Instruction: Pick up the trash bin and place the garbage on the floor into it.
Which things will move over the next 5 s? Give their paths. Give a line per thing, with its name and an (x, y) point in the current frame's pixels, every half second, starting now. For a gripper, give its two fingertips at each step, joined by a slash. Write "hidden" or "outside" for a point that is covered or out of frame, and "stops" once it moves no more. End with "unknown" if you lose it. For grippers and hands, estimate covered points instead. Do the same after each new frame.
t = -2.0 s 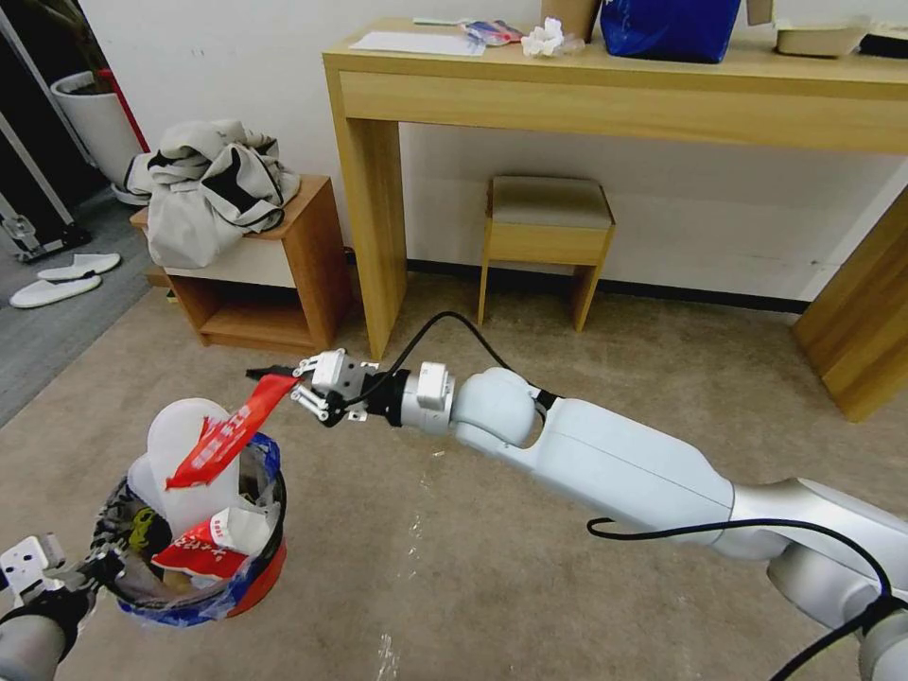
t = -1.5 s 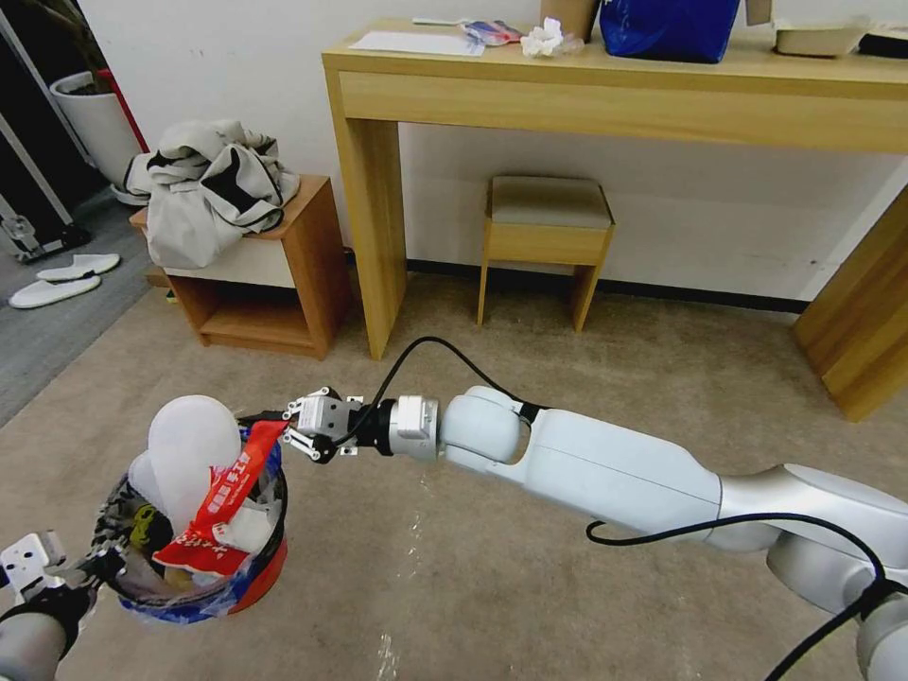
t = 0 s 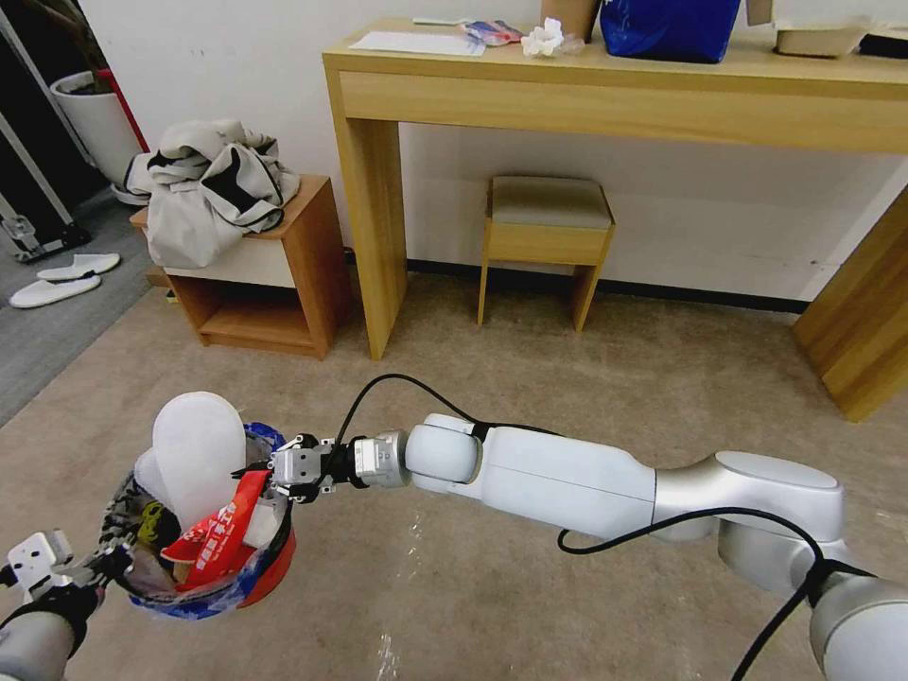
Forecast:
red plastic wrapper: (227, 532) (224, 536) (227, 541) (227, 552) (229, 553) (229, 554) (220, 558) (212, 567) (220, 570) (234, 565) (239, 558)
red trash bin with blue liner: (199, 522) (200, 522) (200, 524) (199, 524) (199, 524) (198, 524) (187, 528) (175, 537) (184, 539) (200, 533) (206, 525)
robot's left gripper: (134, 529)/(135, 528) (135, 529)/(135, 528) (135, 529)/(136, 529) (134, 531)/(135, 530) (136, 529)/(136, 529) (136, 531)/(136, 530) (125, 536)/(126, 535) (104, 553)/(105, 552) (120, 549)/(120, 549) (137, 536)/(137, 536) (140, 525)/(141, 524)
robot's right gripper: (240, 474)/(240, 474) (230, 483)/(230, 483) (228, 490)/(228, 490) (224, 461)/(222, 490) (228, 429)/(226, 498) (241, 359)/(226, 431) (313, 259)/(274, 318) (500, 176)/(442, 206) (718, 186)/(647, 189) (755, 287)/(684, 282) (745, 334)/(672, 329)

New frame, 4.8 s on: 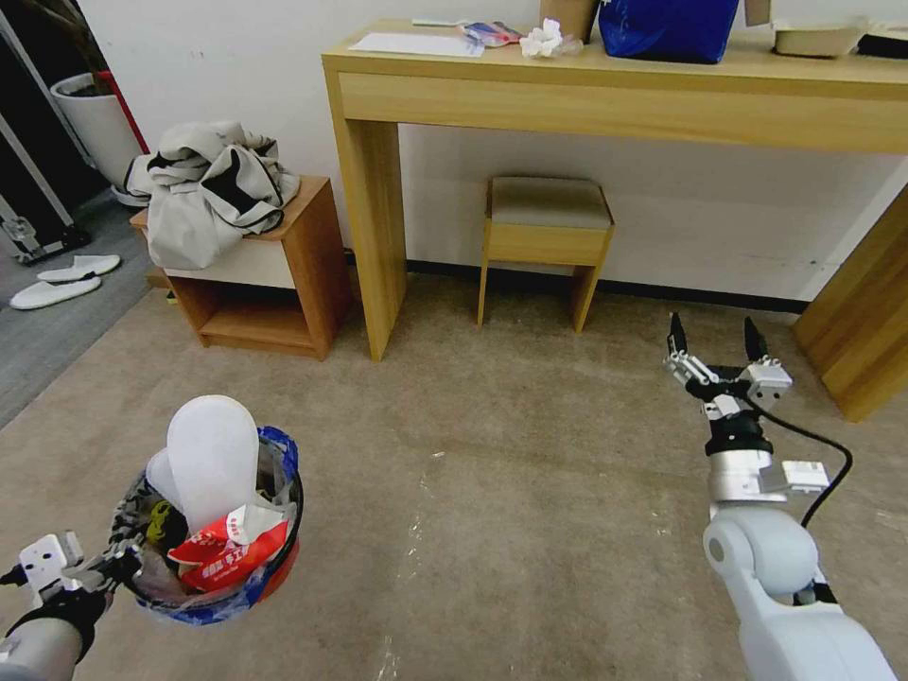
robot's right gripper: (752, 322)/(679, 317) (732, 343)/(661, 339) (708, 350)/(638, 349) (703, 351)/(633, 350) (699, 352)/(630, 351) (697, 351)/(629, 351) (695, 352)/(627, 351) (690, 350)/(623, 349) stops

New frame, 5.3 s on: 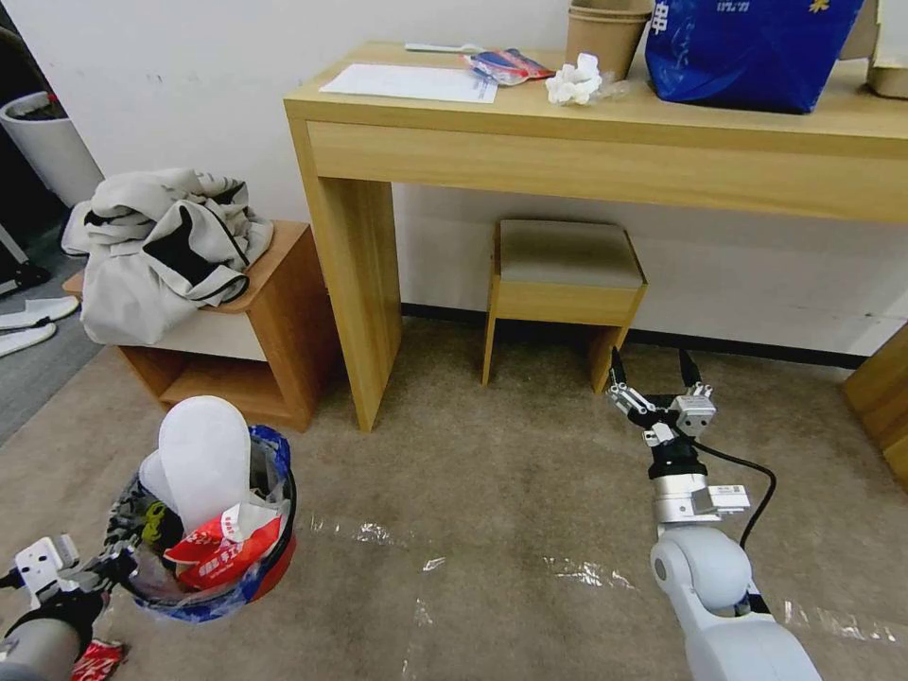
red plastic wrapper: (233, 558) (233, 566) (234, 574) (232, 584) (229, 595) (227, 602) (228, 597) (228, 597) (226, 599) stops
red trash bin with blue liner: (201, 525) (203, 535) (204, 544) (204, 557) (203, 571) stops
robot's left gripper: (139, 530)/(139, 529) (142, 532)/(143, 531) (146, 545)/(147, 545) (138, 577)/(138, 577) (142, 593)/(142, 593) (146, 590)/(146, 589) (146, 588)/(146, 588) (145, 589)/(148, 586) (122, 592)/(158, 565) (93, 598)/(156, 553) (76, 582)/(144, 538)
robot's right gripper: (684, 351)/(618, 350) (686, 350)/(619, 350) (682, 349)/(616, 348) (671, 343)/(606, 343) stops

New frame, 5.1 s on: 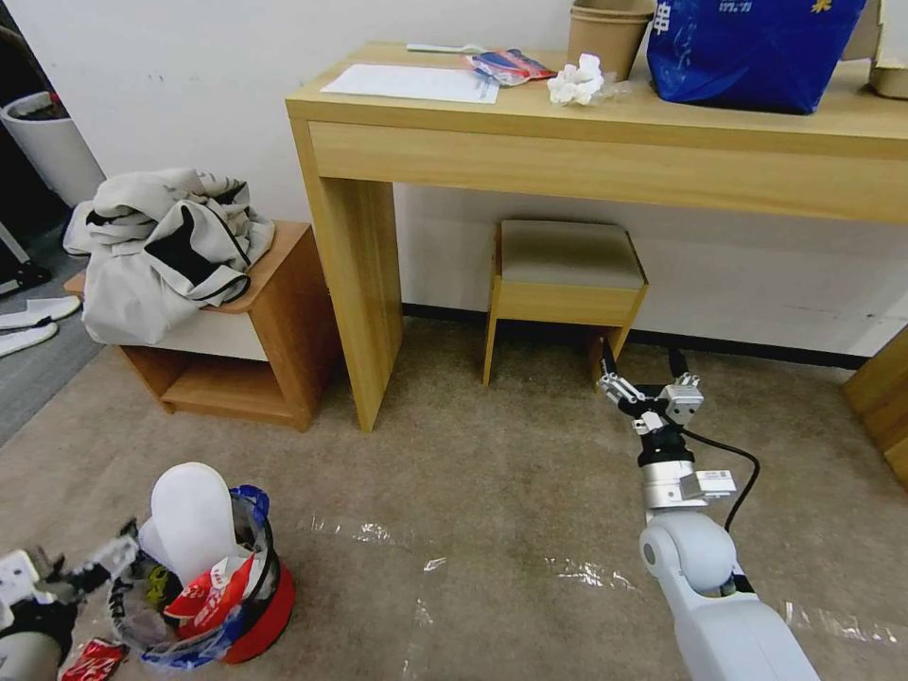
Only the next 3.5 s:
robot's left gripper: (68, 567)/(139, 525) (55, 459)/(148, 440) (162, 436)/(244, 432) (186, 427)/(267, 425) (172, 419)/(255, 414) (158, 416)/(244, 411) stops
robot's right gripper: (672, 343)/(608, 342) (696, 343)/(626, 342) (702, 359)/(629, 356) (710, 382)/(635, 377) (724, 385)/(647, 378) stops

